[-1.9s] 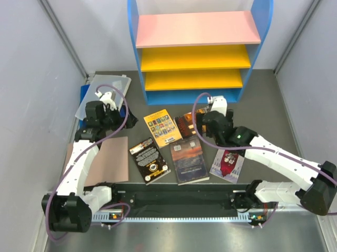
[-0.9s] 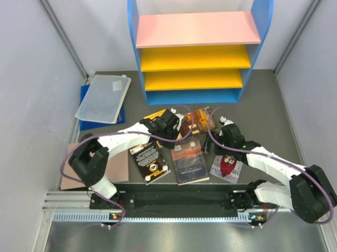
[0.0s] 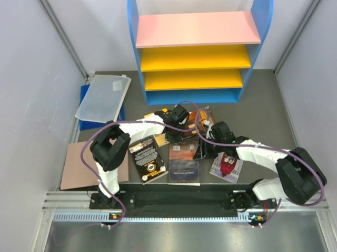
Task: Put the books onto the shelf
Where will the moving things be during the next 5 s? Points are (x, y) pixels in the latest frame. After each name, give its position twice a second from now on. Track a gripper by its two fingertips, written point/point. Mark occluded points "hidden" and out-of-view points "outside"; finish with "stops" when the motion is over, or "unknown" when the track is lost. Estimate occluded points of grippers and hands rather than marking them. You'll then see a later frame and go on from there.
dark blue book with sunset cover: (184, 163) (181, 162) (178, 160) (180, 149) (184, 138) (183, 132) (181, 127) (180, 125) (183, 118) (187, 111) (188, 108)
robot's left gripper: (177, 145)/(177, 145) (177, 144)/(177, 144) (161, 141)/(177, 145) (155, 142)/(171, 146) (164, 148)/(177, 153) (162, 144)/(175, 147) (160, 142)/(173, 142) (166, 140)/(172, 140) (168, 136)/(171, 137) (173, 123)/(176, 124) (177, 123)/(179, 123)
robot's right gripper: (194, 158)/(198, 157) (186, 155)/(191, 155) (184, 155)/(184, 155) (186, 150)/(187, 150) (189, 133)/(190, 133) (188, 129)/(188, 129) (187, 120)/(187, 120) (185, 122)/(186, 122) (183, 123)/(191, 123) (187, 130)/(192, 129) (186, 130)/(187, 134)

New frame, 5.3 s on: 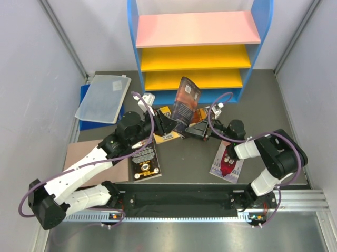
dark blue book with sunset cover: (185, 107) (186, 110) (190, 115) (191, 117) (193, 118) (192, 115) (190, 110) (187, 106) (191, 101) (197, 93) (207, 81)
robot's left gripper: (177, 121)/(179, 122) (175, 125)/(177, 126) (178, 130)/(180, 130) (180, 129)/(182, 129) (180, 130)/(181, 131) (180, 135)/(182, 135) (173, 128)/(181, 131) (172, 124)/(179, 126) (176, 119)/(178, 119) (179, 109)/(182, 109) (190, 92)/(193, 93)
robot's right gripper: (186, 128)/(187, 132) (188, 126)/(188, 127) (188, 126)/(188, 126) (189, 125)/(188, 125) (190, 125)/(188, 123) (189, 120)/(188, 121) (187, 109)/(185, 110) (184, 106)/(183, 107) (184, 102)/(183, 104) (189, 105)/(188, 103) (192, 122)/(197, 115)

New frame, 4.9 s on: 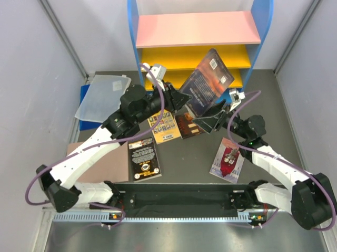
dark blue book with sunset cover: (206, 83) (206, 60) (202, 45) (198, 41) (188, 39) (180, 35) (182, 47) (183, 60) (185, 74) (185, 77) (184, 82)
robot's left gripper: (188, 94)/(191, 95) (194, 72)/(197, 72) (180, 41)/(182, 40) (180, 36)/(183, 35) (166, 29)/(168, 27) (160, 19)/(161, 17) (161, 32)/(163, 30) (161, 44)/(162, 43) (168, 59)/(169, 58) (169, 64)/(171, 62) (169, 67)/(170, 65)
robot's right gripper: (192, 118)/(196, 111) (194, 139)/(201, 134) (194, 145)/(205, 140) (193, 149)/(205, 145) (192, 152)/(204, 147) (190, 152)/(202, 147) (183, 99)/(193, 97) (186, 93)/(187, 94) (184, 93)/(183, 98) (185, 95)/(184, 98) (185, 96)/(185, 99)

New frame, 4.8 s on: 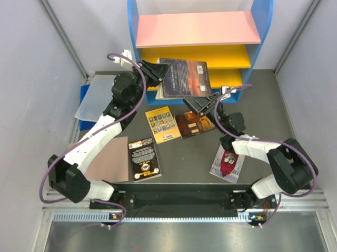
dark blue book with sunset cover: (184, 79) (183, 87) (186, 97) (186, 95) (186, 95) (188, 98) (190, 91) (190, 83) (196, 70) (203, 54) (193, 36)
robot's left gripper: (168, 65)/(170, 64) (168, 75)/(169, 74) (168, 94)/(170, 93) (168, 103)/(170, 103) (165, 118)/(177, 121) (167, 114)/(177, 116) (181, 108)/(183, 108) (178, 101)/(181, 101) (187, 85)/(190, 85) (190, 61)/(193, 61) (181, 39)/(183, 38)
robot's right gripper: (185, 95)/(184, 98) (184, 98)/(184, 101) (187, 97)/(187, 101) (186, 95)/(186, 95) (182, 95)/(182, 94) (185, 99)/(185, 99) (187, 93)/(186, 93) (184, 87)/(186, 86) (194, 109)/(204, 105) (194, 127)/(205, 123) (177, 145)/(189, 141)

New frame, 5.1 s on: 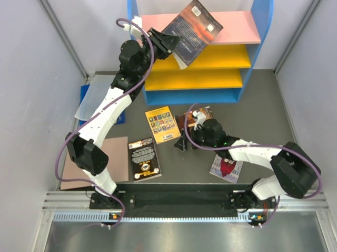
dark blue book with sunset cover: (191, 33) (181, 26) (175, 23) (167, 19) (162, 22) (159, 27) (156, 32) stops
robot's left gripper: (179, 37)/(180, 35) (178, 30)/(180, 28) (173, 30)/(175, 27) (162, 24)/(165, 21) (157, 28)/(159, 19) (156, 30)/(162, 13) (148, 42)/(154, 22) (145, 43)/(154, 24) (146, 48)/(155, 30) stops
robot's right gripper: (175, 145)/(187, 140) (172, 144)/(185, 139) (171, 145)/(183, 139) (171, 146)/(183, 140) (170, 147)/(182, 141) (170, 147)/(182, 141) (169, 148)/(182, 141) (169, 146)/(182, 139) (160, 93)/(176, 83) (165, 76)/(165, 76) (166, 62)/(166, 62)

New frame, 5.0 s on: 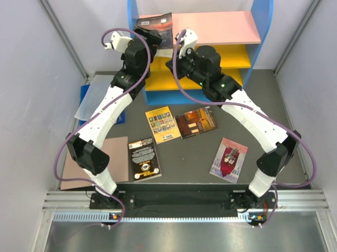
robot's left gripper: (145, 49)/(155, 31) (146, 51)/(156, 34) (145, 52)/(155, 35) (141, 90)/(152, 76) (143, 125)/(151, 121) (141, 150)/(141, 150) (134, 159)/(134, 159) (134, 160)/(134, 160) (134, 160)/(134, 160) (134, 157)/(135, 156) (122, 148)/(136, 137)
robot's right gripper: (166, 63)/(166, 63) (160, 61)/(160, 61) (157, 53)/(157, 53) (157, 51)/(157, 51) (172, 88)/(172, 88) (155, 137)/(161, 133) (148, 150)/(155, 147) (146, 152)/(154, 150) (141, 150)/(145, 149) (143, 154)/(143, 153) (149, 152)/(149, 152)

